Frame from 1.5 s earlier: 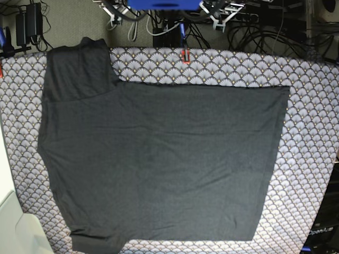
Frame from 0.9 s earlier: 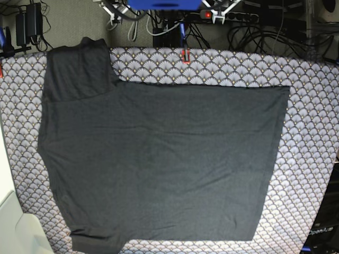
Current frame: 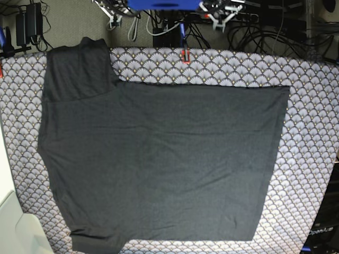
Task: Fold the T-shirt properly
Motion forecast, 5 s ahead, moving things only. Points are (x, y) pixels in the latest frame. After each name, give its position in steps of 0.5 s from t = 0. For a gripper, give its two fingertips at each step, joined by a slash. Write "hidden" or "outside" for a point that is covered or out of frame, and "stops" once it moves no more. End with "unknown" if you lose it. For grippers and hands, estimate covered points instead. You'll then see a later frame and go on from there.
robot's left gripper: (216, 7)/(215, 7) (216, 7)/(216, 7) (239, 10)/(239, 10) (235, 2)/(235, 2) (234, 20)/(234, 20) (252, 28)/(252, 28) (260, 39)/(260, 39) (275, 49)/(275, 49) (277, 49)/(271, 50) stops
robot's right gripper: (123, 3)/(123, 3) outside outside (81, 3)/(80, 4) (35, 41)/(35, 41) (38, 54)/(38, 54) (47, 59)/(38, 60) (47, 62)/(38, 63) (51, 62)/(42, 63) (55, 59)/(46, 60) (55, 59)/(51, 59)

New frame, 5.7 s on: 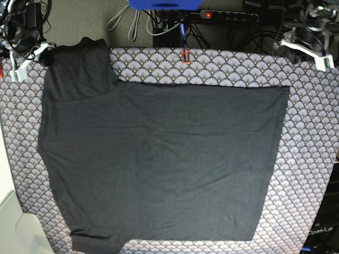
robot's left gripper: (300, 61)/(295, 63) (312, 80)/(307, 82) (305, 82)/(300, 84) (305, 84)/(297, 87) (299, 90)/(289, 95) (292, 93)/(282, 98) (293, 93)/(283, 98) (291, 91)/(283, 95) (288, 92)/(287, 93) (291, 85)/(290, 85) (295, 80)/(295, 80)
robot's right gripper: (52, 60)/(51, 60) (52, 60)/(51, 60) (52, 60)/(51, 60) (52, 60)/(51, 60) (52, 60)/(51, 60) (52, 59)/(51, 60) (52, 59)/(51, 60) (52, 59)/(51, 59) (52, 60)/(51, 60) (38, 64)/(37, 65) (29, 65)/(28, 65)

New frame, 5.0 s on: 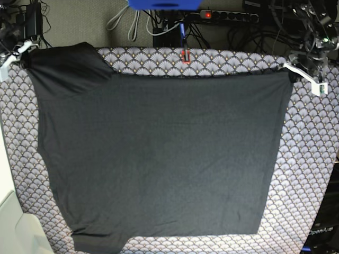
dark grey T-shirt: (155, 150) (154, 149) (154, 149) (154, 157) (154, 167) (155, 169) (156, 172) stops
robot's left gripper: (295, 80)/(295, 80) (303, 74)/(302, 75) (308, 93)/(307, 93) (308, 125)/(307, 125) (300, 138)/(299, 138) (296, 154)/(295, 154) (291, 154)/(291, 154) (293, 161)/(292, 161) (293, 164)/(293, 164) (299, 163)/(286, 162) (304, 140)/(280, 138)
robot's right gripper: (29, 65)/(28, 65) (29, 58)/(29, 58) (19, 78)/(19, 78) (30, 100)/(29, 100) (32, 127)/(32, 127) (40, 148)/(39, 148) (41, 148)/(40, 148) (40, 155)/(39, 155) (46, 154)/(45, 155) (49, 153)/(41, 155) (43, 137)/(32, 141)

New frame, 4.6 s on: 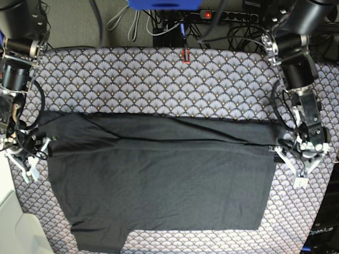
robot's left gripper: (302, 161)/(282, 160) (298, 137)/(274, 135) (302, 135)/(279, 137) (295, 129)/(274, 132) (295, 128)/(274, 132) (280, 132)/(279, 132) (281, 132)/(280, 132) (281, 132)/(280, 132) (281, 131)/(280, 131) (282, 131)/(280, 131) (284, 130)/(283, 130)
robot's right gripper: (50, 152)/(40, 156) (42, 134)/(31, 138) (47, 128)/(36, 132) (47, 129)/(36, 133) (47, 128)/(36, 132) (47, 129)/(36, 133) (42, 113)/(31, 117) (44, 112)/(33, 117) (46, 112)/(35, 117) stops

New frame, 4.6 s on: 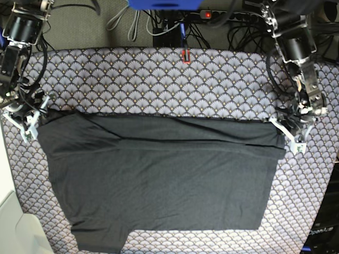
dark grey T-shirt: (156, 174) (156, 174) (156, 174) (157, 171) (158, 162) (158, 146) (158, 135) (156, 145) (155, 148) (156, 134) (157, 128)
robot's left gripper: (283, 130)/(282, 131) (284, 130)/(283, 130) (284, 130)/(283, 130) (288, 123)/(286, 123) (297, 115)/(296, 115) (297, 91)/(295, 91) (309, 84)/(307, 84) (314, 106)/(313, 105) (311, 112)/(310, 112) (309, 93)/(308, 92) (299, 71)/(298, 70)
robot's right gripper: (47, 114)/(36, 118) (48, 114)/(37, 118) (47, 112)/(42, 114) (40, 111)/(39, 111) (25, 105)/(24, 106) (17, 81)/(16, 81) (9, 86)/(8, 87) (6, 118)/(5, 119) (4, 128)/(3, 129) (6, 88)/(6, 88) (19, 59)/(18, 60)

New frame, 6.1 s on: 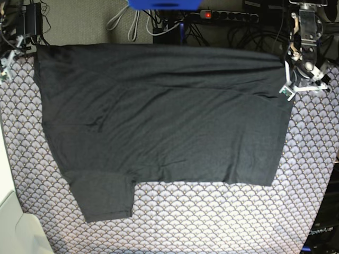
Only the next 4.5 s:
robot's left gripper: (309, 80)/(291, 65) (322, 89)/(303, 75) (336, 117)/(314, 107) (337, 148)/(316, 143) (324, 162)/(303, 157) (321, 153)/(301, 150) (322, 156)/(302, 154) (322, 156)/(302, 154) (325, 157)/(304, 154) (324, 155)/(303, 152)
robot's right gripper: (16, 57)/(6, 62) (1, 76)/outside outside (11, 140)/(1, 144) (30, 153)/(20, 156) (54, 169)/(44, 172) (69, 172)/(59, 174) (62, 165)/(52, 165) (65, 163)/(55, 164) (63, 163)/(60, 163)

